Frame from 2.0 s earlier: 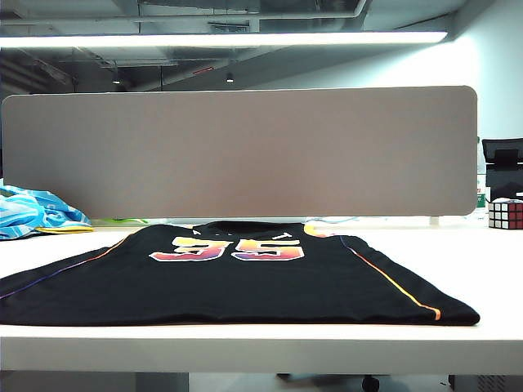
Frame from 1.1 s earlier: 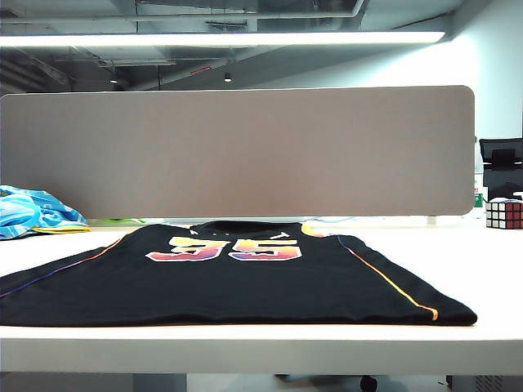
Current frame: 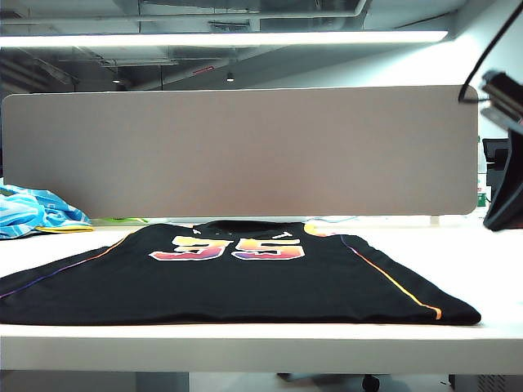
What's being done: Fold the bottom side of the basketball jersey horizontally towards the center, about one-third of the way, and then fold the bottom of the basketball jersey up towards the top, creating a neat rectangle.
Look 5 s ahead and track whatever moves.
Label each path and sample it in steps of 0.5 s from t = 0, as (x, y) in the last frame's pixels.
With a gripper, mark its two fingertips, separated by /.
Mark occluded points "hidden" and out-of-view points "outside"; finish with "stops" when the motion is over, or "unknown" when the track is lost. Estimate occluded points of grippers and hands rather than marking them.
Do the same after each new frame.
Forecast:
black basketball jersey: (233, 278) (233, 278) (233, 278) (232, 278) (233, 279) (247, 291) (264, 242) (233, 213) (223, 231) (227, 259) (227, 263)
robot's left gripper: outside outside outside outside/(10, 303) outside outside outside (9, 72)/(13, 71) (87, 168)/(90, 166) (61, 203)/(100, 184) (22, 252)/(70, 233)
robot's right gripper: (485, 221)/(490, 224) (469, 278)/(503, 299) (445, 293)/(477, 318) (410, 293)/(442, 317) (417, 308)/(422, 312) (469, 188)/(472, 191) outside (439, 109)/(442, 111) (391, 159)/(398, 162) (418, 154)/(453, 169) (424, 202)/(464, 226)

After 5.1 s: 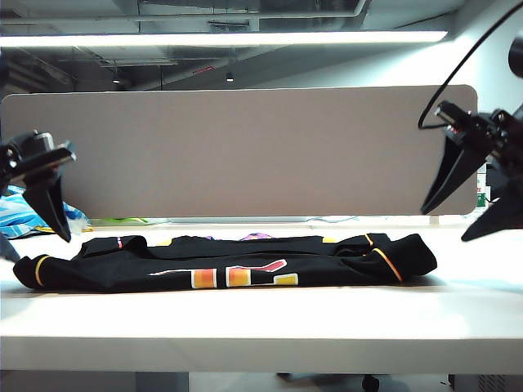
black basketball jersey: (227, 263) (227, 263) (226, 263) (231, 246) (248, 200) (238, 225) (229, 249) (225, 260) stops
robot's left gripper: (21, 259)/(70, 240) (44, 286)/(92, 264) (49, 287)/(95, 266) (31, 290)/(35, 288) (22, 121)/(25, 119) (113, 204)/(116, 203) (107, 155)/(138, 139) (66, 137)/(92, 123) outside outside outside
robot's right gripper: (422, 211)/(461, 237) (379, 246)/(423, 282) (371, 250)/(409, 277) (403, 245)/(406, 247) (461, 109)/(464, 112) (407, 178)/(411, 180) (384, 117)/(415, 136) (420, 82)/(434, 94) (501, 46)/(505, 49) outside outside

